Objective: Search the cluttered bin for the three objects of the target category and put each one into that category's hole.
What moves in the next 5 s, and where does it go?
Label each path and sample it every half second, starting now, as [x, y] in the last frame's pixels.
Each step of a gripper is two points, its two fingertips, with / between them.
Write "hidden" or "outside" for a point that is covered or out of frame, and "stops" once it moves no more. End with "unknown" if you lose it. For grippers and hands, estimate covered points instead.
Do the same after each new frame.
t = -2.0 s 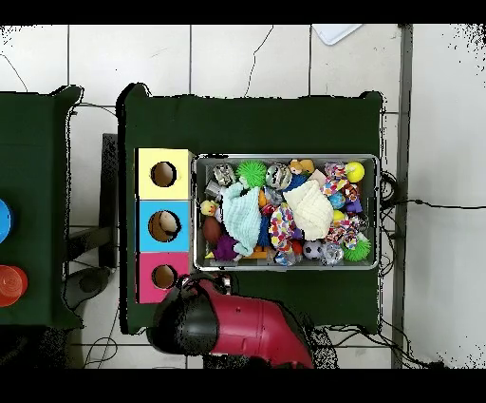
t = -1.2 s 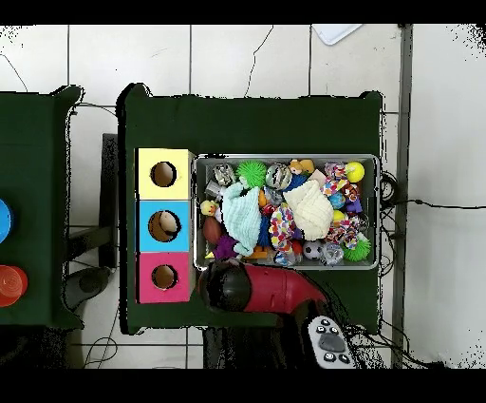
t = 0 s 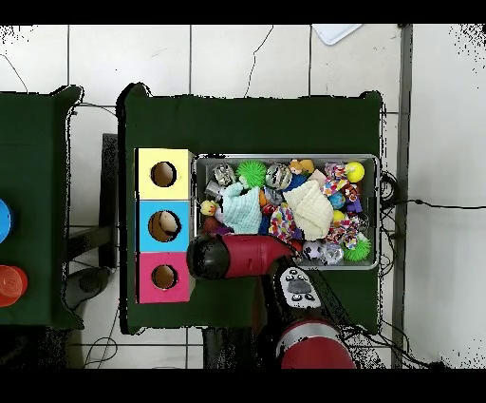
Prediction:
yellow plush duck keychain: [210, 208] [210, 208] [210, 208] [210, 208] [210, 208] [210, 208] [210, 208] [210, 208] [211, 205] [211, 198] [211, 194]
purple spiky ball: [225, 239] [224, 234] [223, 232] [223, 232] [223, 232] [223, 232] [223, 232] [222, 231] [219, 225] [217, 215] [216, 209]
gripper: [211, 243]/[224, 240] [209, 233]/[222, 230] [210, 227]/[224, 224] [208, 224]/[222, 221] [207, 223]/[221, 220] [207, 223]/[221, 220] [207, 223]/[221, 219] [208, 222]/[221, 219] [208, 219]/[221, 216] [208, 204]/[221, 201] [209, 195]/[221, 192]

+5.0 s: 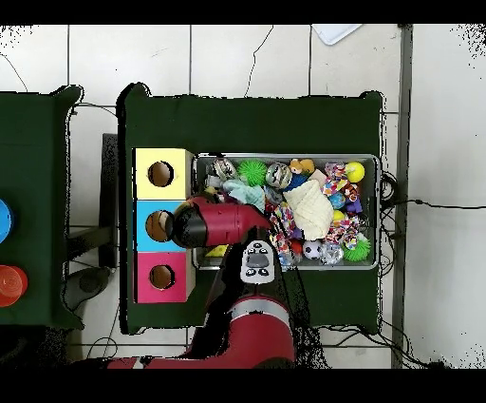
gripper: [208, 195]/[222, 193] [216, 189]/[216, 189] [216, 187]/[216, 187] [216, 215]/[216, 215] [216, 239]/[216, 239] [214, 247]/[214, 247] [212, 216]/[213, 215] [199, 215]/[214, 212] [200, 205]/[215, 202] [202, 195]/[216, 193] [205, 192]/[219, 189]

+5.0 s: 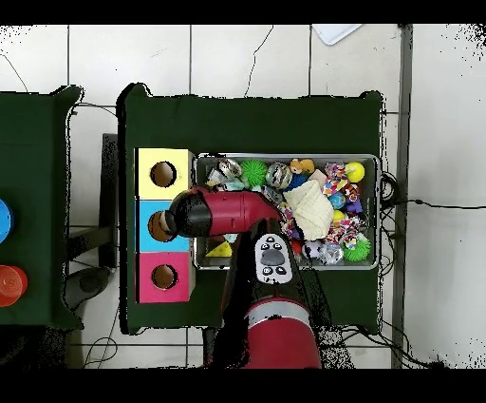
yellow plush duck keychain: [213, 189] [213, 189] [213, 189] [211, 187] [210, 190] [207, 199] [203, 220] [193, 252] [175, 310] [162, 344] [153, 348]
gripper: [205, 191]/[219, 188] [209, 191]/[223, 188] [213, 192]/[225, 189] [216, 190]/[216, 190] [215, 191]/[215, 191] [213, 206]/[213, 206] [211, 222]/[211, 222] [195, 263]/[195, 263] [176, 316]/[176, 316] [164, 349]/[164, 349] [156, 349]/[156, 349]

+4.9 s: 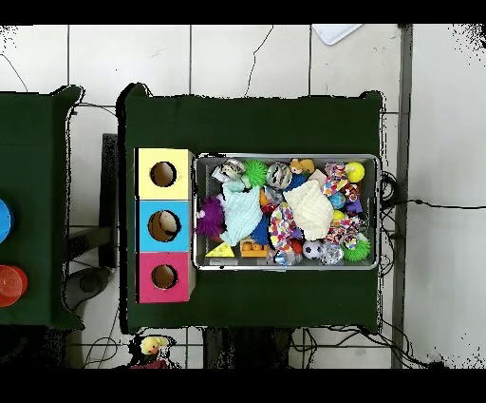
yellow plush duck keychain: [153, 348] [157, 353] [164, 357] [163, 352] [160, 347] [158, 334] [157, 319] [160, 311] [162, 313] [147, 330] [141, 321]
gripper: [156, 349]/[156, 349] [158, 356]/[158, 356] [166, 361]/[166, 361] [166, 355]/[166, 355] [161, 350]/[161, 350] [159, 339]/[159, 339] [158, 322]/[158, 322] [164, 312]/[164, 312] [165, 315]/[165, 315] [148, 343]/[148, 343] [142, 329]/[142, 329]

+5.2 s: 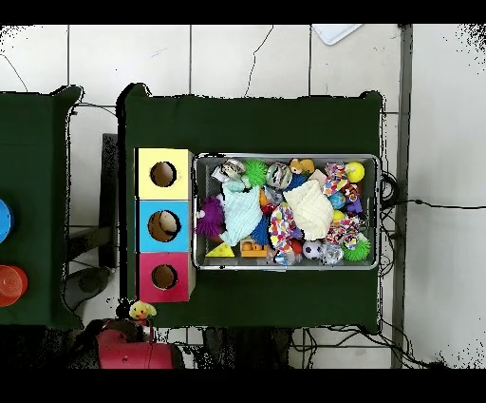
yellow plush duck keychain: [141, 312] [150, 289] [162, 278] [165, 273] [162, 274] hidden hidden hidden hidden hidden hidden
gripper: [144, 315]/[144, 315] [150, 293]/[150, 293] [165, 281]/[165, 281] [170, 273]/[170, 273] [165, 275]/[165, 275] [162, 273]/[173, 272] [162, 273]/[174, 273] [161, 281]/[174, 281] [173, 297]/[189, 297] [211, 301]/[226, 300] [220, 290]/[234, 288]

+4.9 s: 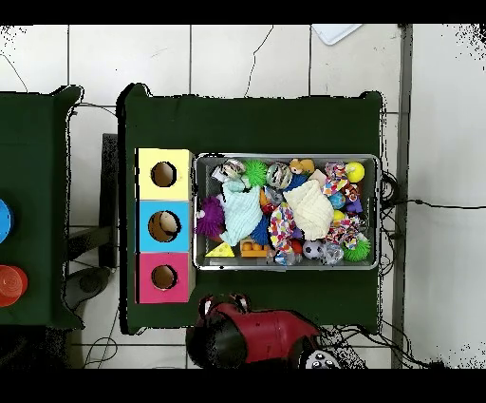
gripper: [219, 294]/[233, 292] [228, 276]/[242, 274] [241, 258]/[255, 257] [243, 237]/[257, 235] [244, 219]/[258, 217] [262, 207]/[276, 204] [284, 201]/[297, 196] [288, 185]/[302, 181] [291, 169]/[304, 164] [298, 163]/[311, 156] [297, 162]/[309, 155]

